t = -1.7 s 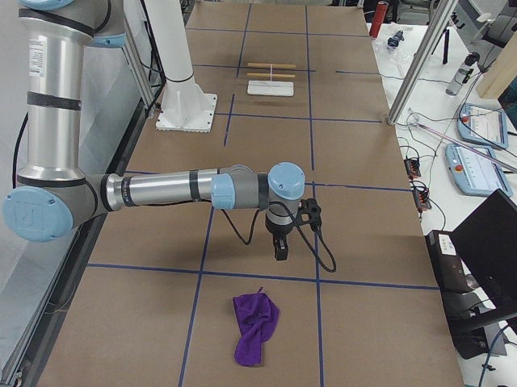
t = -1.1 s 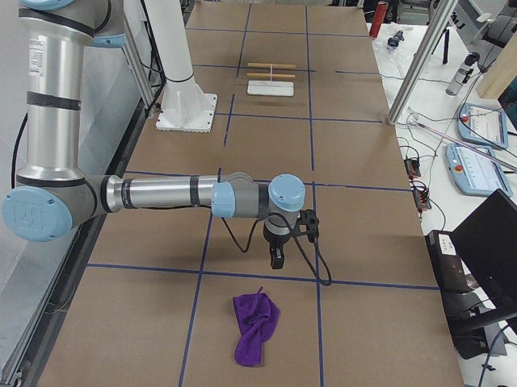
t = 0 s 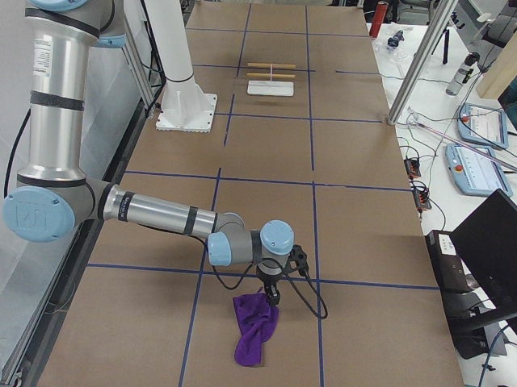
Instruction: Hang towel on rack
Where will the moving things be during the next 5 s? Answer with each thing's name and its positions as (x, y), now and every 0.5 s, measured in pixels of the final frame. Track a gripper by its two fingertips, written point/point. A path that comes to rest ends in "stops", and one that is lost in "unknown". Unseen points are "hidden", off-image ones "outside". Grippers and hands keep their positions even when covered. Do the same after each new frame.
purple towel: (255, 326) (255, 326) (255, 326) (257, 301) (260, 265) (262, 196) (264, 127) (261, 96) (260, 88) (263, 83) (265, 79)
robot's left gripper: outside outside outside outside outside outside (292, 8)/(288, 8) (288, 27)/(289, 25) (283, 49)/(287, 48) (277, 63)/(286, 64) (275, 70)/(286, 73)
robot's right gripper: (262, 275)/(269, 300) (251, 291)/(255, 308) (248, 297)/(250, 303) (255, 279)/(255, 280) (262, 216)/(262, 216) (271, 143)/(271, 144) (272, 78)/(272, 78) (262, 54)/(262, 54) (264, 43)/(264, 43) (266, 38)/(266, 38) (266, 37)/(266, 37)

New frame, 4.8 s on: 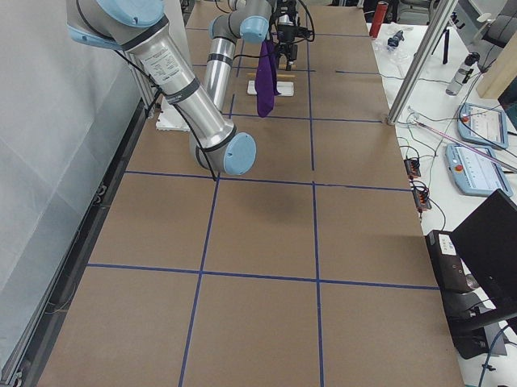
purple towel: (266, 79) (265, 79) (264, 78) (263, 78) (263, 85) (264, 91) (265, 98) (271, 90) (278, 80) (280, 75) (281, 72)
robot's left gripper: (275, 69)/(286, 71) (273, 73)/(284, 76) (268, 78)/(278, 81) (268, 81)/(277, 85) (272, 85)/(272, 85) (270, 82)/(270, 82) (271, 80)/(271, 80) (275, 69)/(275, 69) (282, 54)/(282, 54) (284, 45)/(284, 45) (283, 45)/(283, 45)
robot's right gripper: (266, 37)/(266, 38) (266, 37)/(266, 37) (264, 36)/(264, 36) (263, 35)/(263, 36) (263, 35)/(263, 35) (262, 35)/(262, 35) (263, 34)/(267, 45) (260, 39)/(266, 60) (263, 66)/(267, 87) (267, 88)/(268, 108) (269, 96)/(269, 116)

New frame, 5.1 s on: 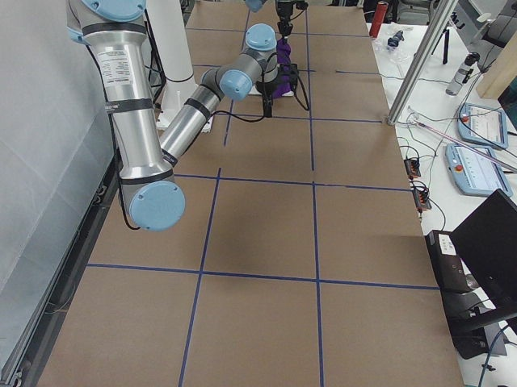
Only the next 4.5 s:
robot's left gripper: (283, 45)/(283, 45) (284, 50)/(285, 50) (283, 47)/(288, 52) (290, 31)/(291, 37) (299, 5)/(295, 13) outside/(290, 0) outside stops
robot's right gripper: (269, 96)/(269, 117) (269, 96)/(269, 117) (270, 104)/(269, 124) (281, 141)/(281, 162) (291, 203)/(293, 228) (277, 247)/(280, 275) (272, 255)/(274, 284) stops

